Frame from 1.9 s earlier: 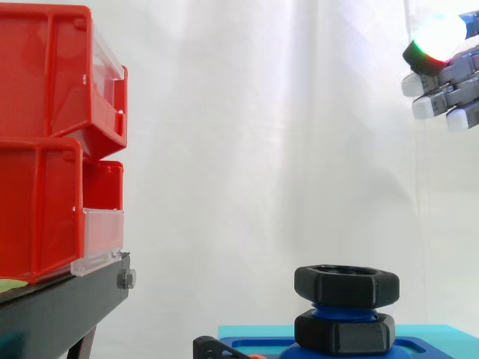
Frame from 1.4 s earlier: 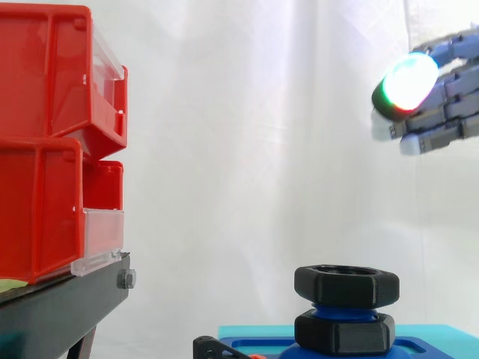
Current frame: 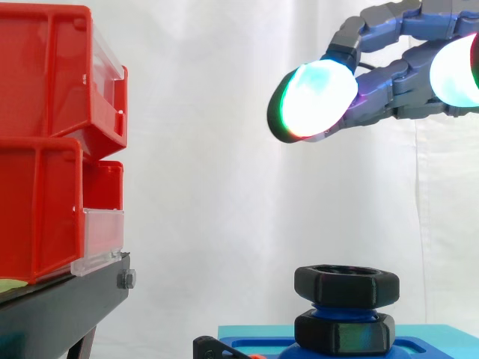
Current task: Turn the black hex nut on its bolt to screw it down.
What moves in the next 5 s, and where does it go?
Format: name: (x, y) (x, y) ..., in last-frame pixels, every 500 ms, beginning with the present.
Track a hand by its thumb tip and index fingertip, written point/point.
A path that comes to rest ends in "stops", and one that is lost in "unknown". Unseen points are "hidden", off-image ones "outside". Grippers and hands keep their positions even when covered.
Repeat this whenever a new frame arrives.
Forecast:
five-fingered robot hand: (433, 82)/(292, 133) (354, 142)/(227, 193) (341, 258)/(234, 295) (336, 257)/(258, 301) (332, 256)/(283, 307) (325, 217)/(281, 305) (322, 194)/(277, 299) (325, 196)/(271, 286) (323, 181)/(273, 270) (318, 131)/(248, 242) (319, 151)/(240, 272)

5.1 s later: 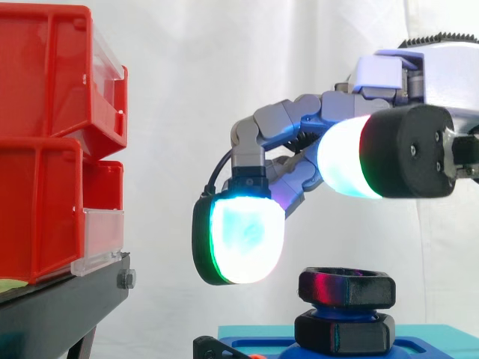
five-fingered robot hand: (319, 159)/(239, 280) (323, 198)/(249, 295) (321, 211)/(250, 298) (324, 229)/(250, 299) (328, 236)/(253, 305) (332, 246)/(258, 311) (334, 251)/(264, 314) (337, 254)/(270, 313) (343, 241)/(284, 300) (344, 208)/(304, 280) (333, 169)/(286, 253)

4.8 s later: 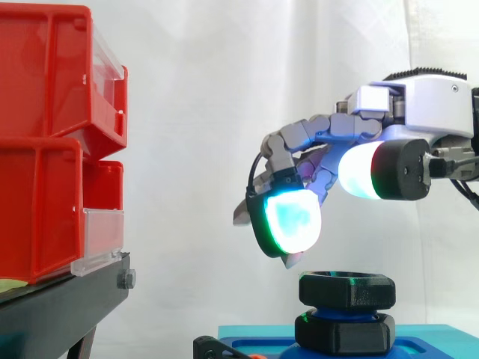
five-fingered robot hand: (340, 172)/(296, 250) (323, 165)/(269, 258) (327, 180)/(275, 286) (322, 180)/(273, 283) (319, 183)/(272, 283) (316, 201)/(269, 301) (309, 221)/(263, 320) (312, 240)/(264, 333) (318, 246)/(275, 336) (317, 238)/(277, 327) (315, 217)/(275, 302)

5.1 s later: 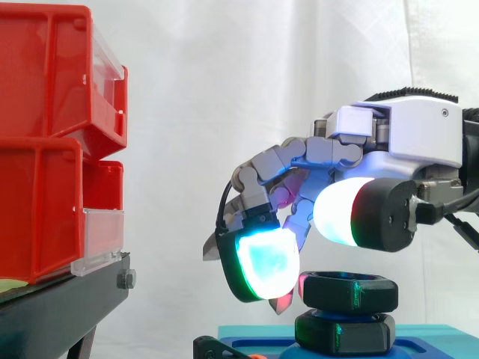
five-fingered robot hand: (314, 212)/(275, 296) (308, 174)/(274, 250) (299, 144)/(232, 242) (317, 180)/(241, 285) (327, 207)/(262, 302) (331, 226)/(280, 310) (334, 229)/(277, 305) (337, 229)/(280, 298) (338, 216)/(290, 280) (322, 178)/(269, 249) (318, 171)/(258, 256)

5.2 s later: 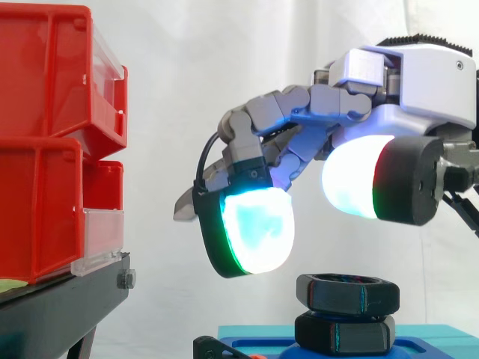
five-fingered robot hand: (323, 178)/(262, 269) (327, 194)/(262, 276) (338, 221)/(268, 299) (340, 227)/(277, 302) (343, 230)/(280, 297) (335, 224)/(284, 284) (327, 191)/(270, 253) (320, 144)/(249, 218) (326, 187)/(231, 273) (343, 244)/(247, 319) (346, 262)/(273, 325)

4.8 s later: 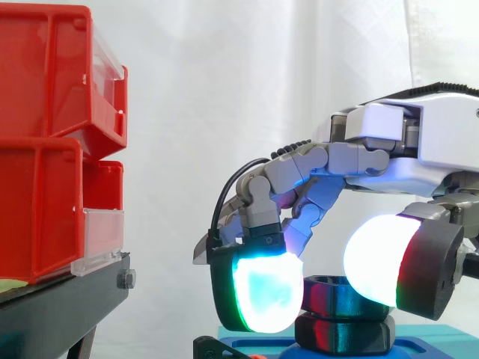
five-fingered robot hand: (346, 262)/(268, 329) (346, 262)/(281, 319) (347, 255)/(280, 302) (354, 241)/(297, 292) (348, 155)/(281, 236) (350, 164)/(263, 260) (355, 220)/(264, 297) (361, 280)/(268, 331) (367, 323)/(270, 348) (376, 340)/(268, 340) (381, 345)/(268, 335)

